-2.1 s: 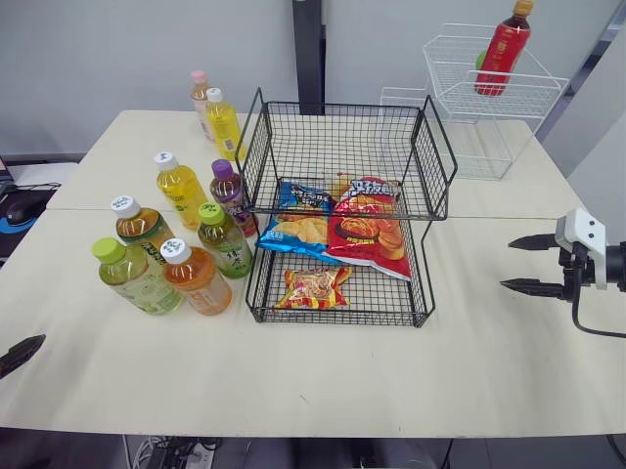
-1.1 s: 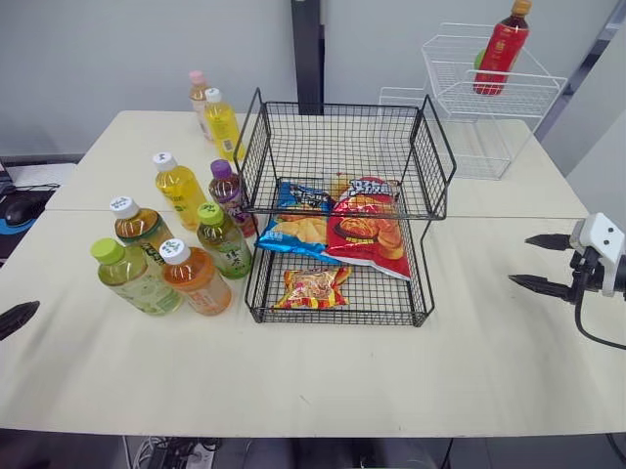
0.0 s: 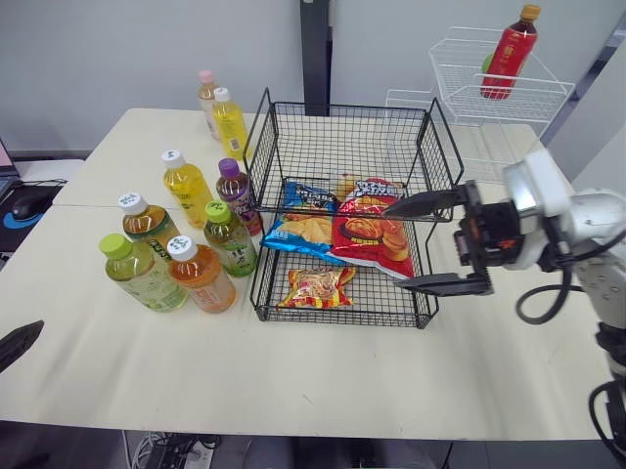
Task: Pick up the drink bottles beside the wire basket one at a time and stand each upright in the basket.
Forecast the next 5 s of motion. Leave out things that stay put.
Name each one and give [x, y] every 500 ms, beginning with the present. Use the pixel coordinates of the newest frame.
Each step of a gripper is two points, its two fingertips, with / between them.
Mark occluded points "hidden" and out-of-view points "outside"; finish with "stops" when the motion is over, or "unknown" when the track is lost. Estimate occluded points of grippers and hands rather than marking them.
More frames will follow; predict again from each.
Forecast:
pale green plum drink bottle: [146, 276] [144, 277] [141, 279] [141, 279] [133, 283] [101, 177] [184, 60] [356, 82] [393, 97] [394, 100] [395, 102]
left gripper: [44, 320]/[0, 311] [72, 259]/[0, 250] [126, 252]/[72, 241] [139, 244]/[106, 236] [131, 249]/[96, 243] [89, 134]/[54, 130] [168, 8]/[137, 2] [379, 29]/[359, 7] [422, 51]/[403, 28] [423, 55]/[390, 26] [334, 95]/[303, 67]
right gripper: [382, 212]/[393, 283] [366, 214]/[379, 282] [366, 200]/[372, 268] [368, 195]/[370, 264] [368, 184]/[368, 252] [405, 163]/[391, 230] [450, 160]/[418, 218] [479, 172]/[429, 222] [479, 161]/[422, 202] [480, 148]/[420, 185] [452, 160]/[407, 204]

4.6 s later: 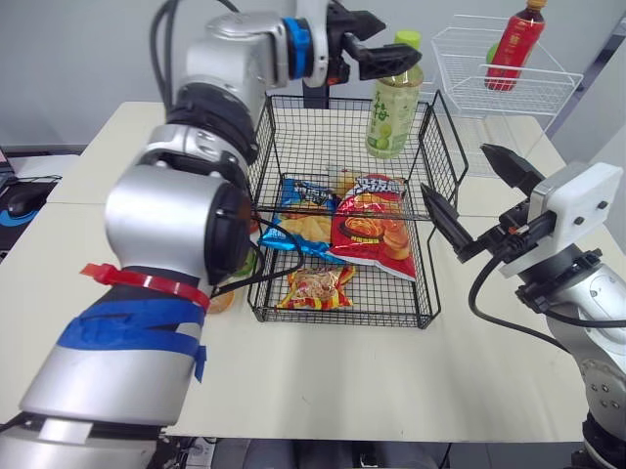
amber tea bottle with dark green label: hidden hidden hidden [161, 227] [159, 228] [159, 228] [139, 240] [153, 138] [212, 58] [266, 63] [316, 86]
orange drink bottle with white cap: [201, 277] [203, 274] [205, 271] [207, 269] [205, 270] [205, 270] [205, 270] [210, 267] [207, 269] [205, 271] [202, 272]
left gripper: [423, 55]/[387, 24] [312, 105]/[282, 77] [201, 154]/[176, 130] [90, 204]/[70, 183] [167, 197]/[130, 179] [165, 193]/[149, 185] [144, 202]/[127, 193] [149, 84]/[131, 70] [217, 12]/[199, 8] [278, 16]/[261, 11] [334, 35]/[319, 24]
right gripper: [480, 146]/[421, 183] [444, 163]/[403, 210] [409, 181]/[385, 237] [373, 198]/[368, 264] [368, 199]/[359, 265] [366, 200]/[356, 265] [369, 203]/[356, 266] [439, 182]/[407, 237] [466, 181]/[422, 227] [465, 175]/[415, 217] [461, 167]/[407, 206]

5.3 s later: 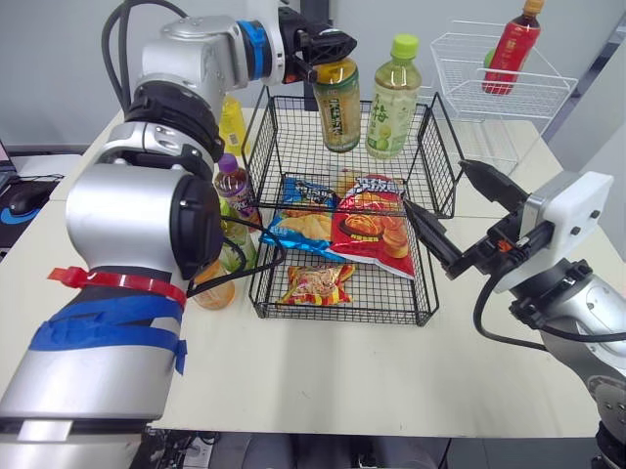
amber tea bottle with dark green label: [336, 96] [348, 97] [346, 98] [352, 100] [359, 101] stops
yellow drink bottle with white cap: hidden hidden [184, 186] [191, 185] [197, 183] [198, 183] [197, 184] [195, 183] [158, 142] [152, 178] [150, 210]
left gripper: [357, 43]/[342, 29] [341, 39]/[305, 19] [231, 14]/[194, 13] [199, 83]/[161, 75] [167, 151]/[128, 138] [178, 162]/[147, 150] [200, 157]/[178, 149] [196, 156]/[174, 148] [149, 107]/[125, 93] [146, 146]/[123, 134] [147, 181]/[125, 170]
right gripper: [459, 161]/[403, 199] [451, 160]/[397, 199] [429, 169]/[383, 214] [401, 184]/[361, 231] [372, 199]/[339, 248] [364, 202]/[332, 251] [361, 201]/[329, 251] [365, 202]/[330, 249] [374, 196]/[336, 244] [364, 204]/[331, 255] [355, 212]/[326, 265]

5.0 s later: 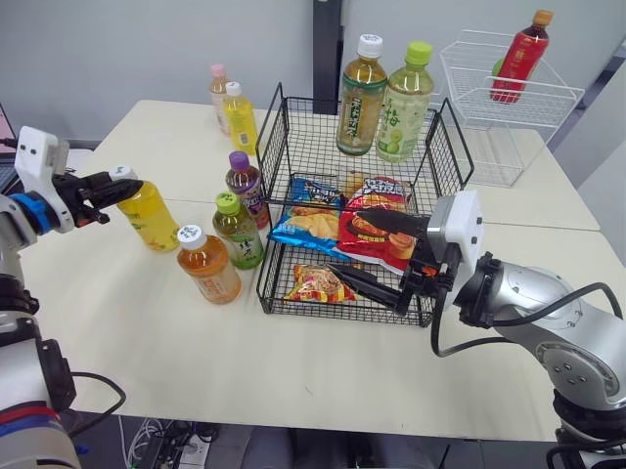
pale green plum drink bottle: [405, 106] [401, 106] [400, 106] [400, 105] [400, 105] [400, 104] [399, 103] [398, 102] stops
amber tea bottle with dark green label: [361, 101] [358, 100] [357, 100] [356, 99] [356, 99] [356, 98] [355, 97] [353, 96] stops
yellow drink bottle with white cap: [147, 212] [185, 191] [188, 191] [187, 190] [179, 184] [171, 178] [204, 116] [267, 28] [295, 87] [303, 93] [304, 92]
left gripper: [144, 183]/[121, 172] [186, 163]/[164, 152] [195, 164]/[164, 149] [198, 161]/[163, 145] [189, 150]/[160, 137] [181, 140]/[158, 129] [214, 83]/[195, 77] [279, 3]/[263, 2] [317, 27]/[299, 15] [328, 39]/[306, 22] [284, 29]/[248, 9]
right gripper: [355, 212]/[327, 265] [350, 212]/[322, 264] [350, 211]/[322, 262] [353, 210]/[324, 259] [361, 205]/[330, 255] [369, 201]/[336, 250] [385, 199]/[350, 248] [406, 198]/[370, 245] [417, 186]/[376, 229] [422, 177]/[378, 219] [419, 173]/[377, 217]

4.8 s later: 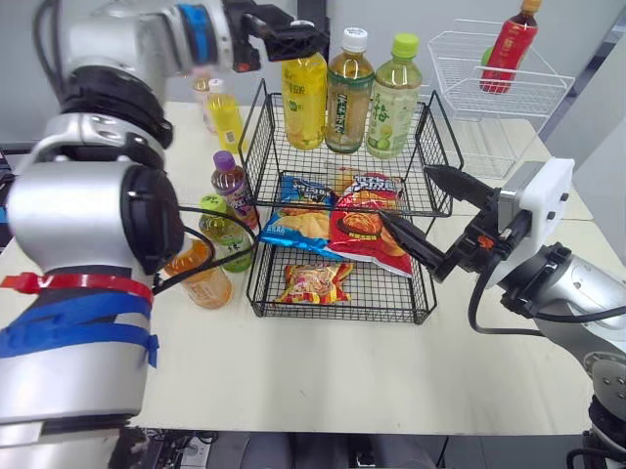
pale green plum drink bottle: [393, 101] [393, 101] [399, 105] [403, 107] [403, 107] [404, 107] [409, 106] [411, 104] [406, 102] hidden [404, 101]
amber tea bottle with dark green label: [349, 95] [349, 95] [356, 100] [360, 103] [360, 103] [361, 102] [366, 101] [367, 98] [361, 97] stops
yellow drink bottle with white cap: [304, 92] [304, 92] [313, 95] [318, 98] [318, 98] [319, 97] [322, 95] [322, 93] [315, 91] stops
orange drink bottle with white cap: [199, 272] [199, 272] [206, 268] [210, 266] [210, 266] [195, 264] [166, 180] [230, 62] [367, 85] [404, 120] [404, 131]
green tea bottle with green cap: [227, 234] [227, 234] [234, 233] [239, 233] [239, 233] [239, 233] [241, 232] [239, 233] [234, 235] hidden hidden
left gripper: [330, 38]/[293, 14] [192, 10]/[156, 0] [195, 163]/[160, 145] [210, 239]/[169, 219] [221, 229]/[190, 215] [213, 223]/[193, 212] [182, 130]/[165, 121] [247, 0]/[232, 0] [408, 25]/[391, 15] [456, 72]/[436, 46] [446, 88]/[427, 59]
right gripper: [424, 169]/[378, 210] [410, 180]/[377, 232] [373, 210]/[358, 271] [350, 229]/[347, 296] [348, 229]/[345, 294] [357, 221]/[351, 285] [386, 204]/[373, 266] [423, 194]/[397, 248] [455, 186]/[416, 232] [474, 175]/[428, 217] [482, 164]/[434, 206]

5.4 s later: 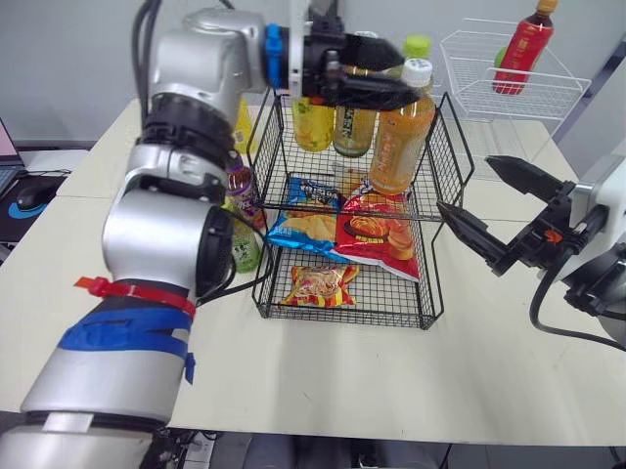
green tea bottle with green cap: [233, 235] [233, 235] [237, 234] [239, 233] [237, 233] [216, 198] [166, 107] [266, 58] [346, 102] [358, 121] [356, 126]
left gripper: [423, 95]/[405, 59] [306, 127]/[294, 90] [258, 180]/[237, 150] [223, 220]/[194, 198] [236, 206]/[210, 194] [223, 156]/[199, 147] [169, 49]/[145, 35] [284, 0]/[265, 0] [378, 48]/[359, 29] [393, 74]/[370, 45] [392, 85]/[366, 51]
right gripper: [485, 158]/[436, 201] [451, 180]/[415, 232] [411, 209]/[384, 265] [379, 232]/[360, 290] [379, 227]/[357, 285] [390, 217]/[366, 275] [419, 201]/[390, 258] [441, 193]/[406, 246] [460, 185]/[417, 235] [464, 181]/[418, 230] [465, 179]/[418, 228]

